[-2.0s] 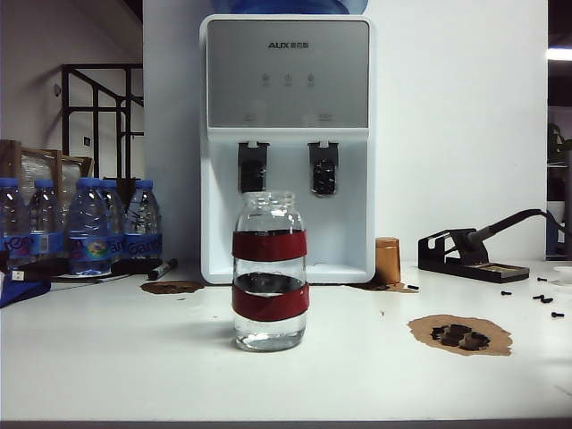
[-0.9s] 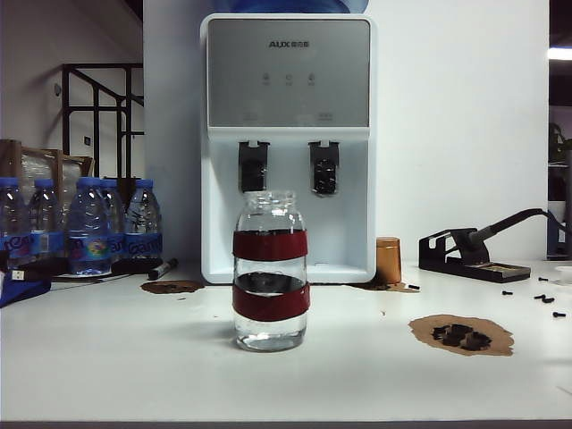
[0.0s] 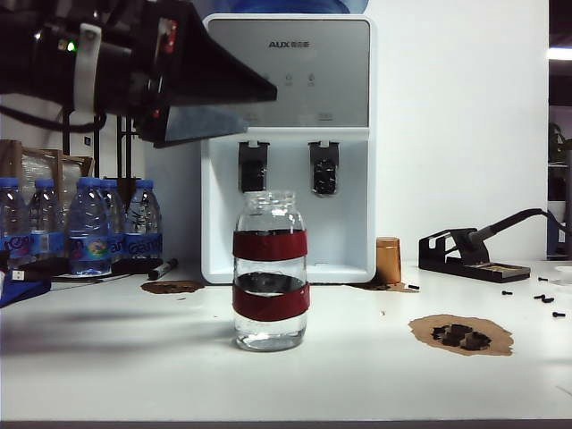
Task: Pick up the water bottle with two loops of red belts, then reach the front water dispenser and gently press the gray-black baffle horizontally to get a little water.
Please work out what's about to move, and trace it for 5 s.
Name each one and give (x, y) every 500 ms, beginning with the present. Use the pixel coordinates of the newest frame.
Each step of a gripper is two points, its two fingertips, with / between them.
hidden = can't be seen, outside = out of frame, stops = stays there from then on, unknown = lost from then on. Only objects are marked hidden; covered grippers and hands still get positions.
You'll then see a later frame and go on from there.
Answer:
clear bottle with two red bands: (271, 272) (271, 272) (271, 272) (271, 272) (253, 257) (250, 213) (251, 219) (255, 202) (251, 206) (249, 208) (239, 221)
robot's left gripper: (248, 123)/(276, 90) (246, 197)/(279, 189) (258, 227)/(290, 224) (256, 281)/(290, 293) (236, 266)/(267, 278) (235, 218)/(271, 225) (234, 230)/(271, 233) (238, 213)/(274, 215) (232, 218)/(268, 219) (231, 217)/(267, 218) (230, 224)/(269, 226)

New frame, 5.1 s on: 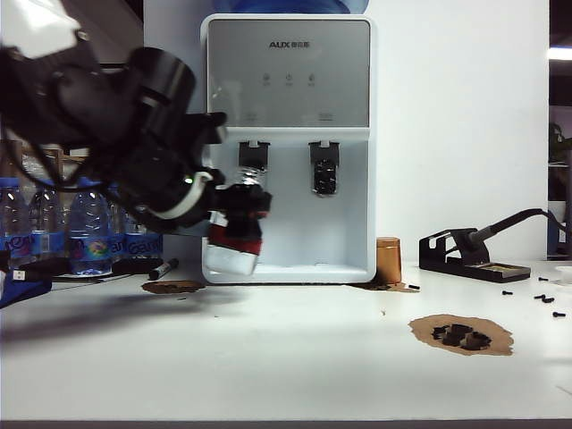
clear bottle with two red bands: (238, 223) (263, 184) (277, 205) (284, 271) (287, 273) (282, 273) stops
robot's left gripper: (221, 232)/(260, 234) (258, 194)/(304, 187) (257, 263)/(305, 261) (263, 288)/(310, 295) (264, 292)/(311, 303) (244, 328)/(306, 351) (209, 327)/(270, 362) (63, 179)/(68, 180) outside outside outside

